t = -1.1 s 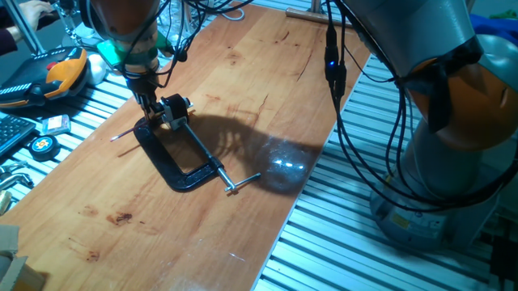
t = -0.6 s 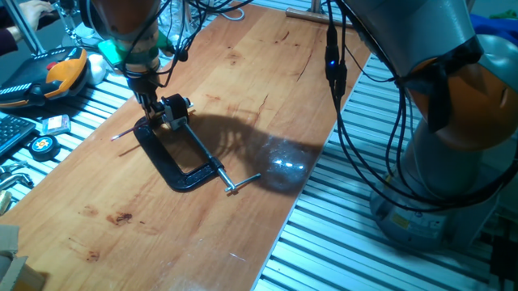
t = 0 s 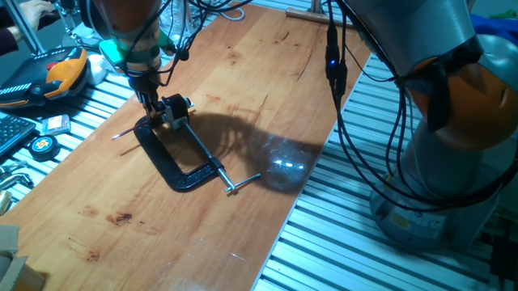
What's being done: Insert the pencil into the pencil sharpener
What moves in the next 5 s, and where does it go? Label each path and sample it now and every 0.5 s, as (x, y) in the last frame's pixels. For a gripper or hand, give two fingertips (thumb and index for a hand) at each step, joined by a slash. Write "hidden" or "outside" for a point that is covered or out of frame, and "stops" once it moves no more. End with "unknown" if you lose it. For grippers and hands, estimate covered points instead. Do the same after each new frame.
human hand: (30, 23)/(36, 15) (30, 23)/(36, 15) (30, 23)/(36, 15) (30, 23)/(36, 15) (30, 23)/(36, 15) (30, 23)/(36, 15) (30, 23)/(36, 15) (30, 23)/(36, 15) (24, 18)/(29, 11) (19, 14)/(24, 7) (19, 13)/(23, 6)
gripper: (150, 118)/(152, 119) (152, 117)/(153, 119) (154, 115)/(155, 117) (155, 115)/(156, 116) (157, 114)/(158, 116) (157, 114)/(159, 116) (156, 114)/(160, 118) (152, 108)/(162, 119) (143, 99)/(157, 112) (135, 97)/(142, 102) (141, 96)/(141, 96)

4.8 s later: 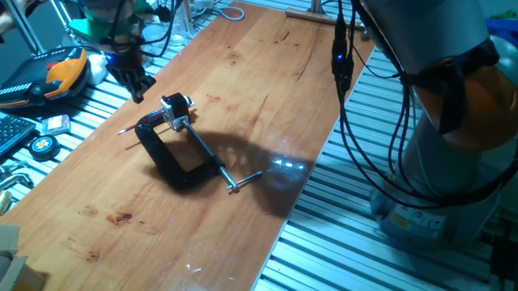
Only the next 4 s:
human hand: (19, 13)/(23, 6) outside outside outside (40, 15)/(47, 11) (43, 11)/(54, 10) (44, 10)/(58, 10) stops
gripper: (137, 98)/(139, 100) (149, 86)/(149, 86) (159, 77)/(159, 77) (159, 76)/(159, 76) (159, 77)/(159, 77) (171, 73)/(171, 73) (185, 68)/(185, 68) (187, 68)/(187, 68) (188, 71)/(188, 71)

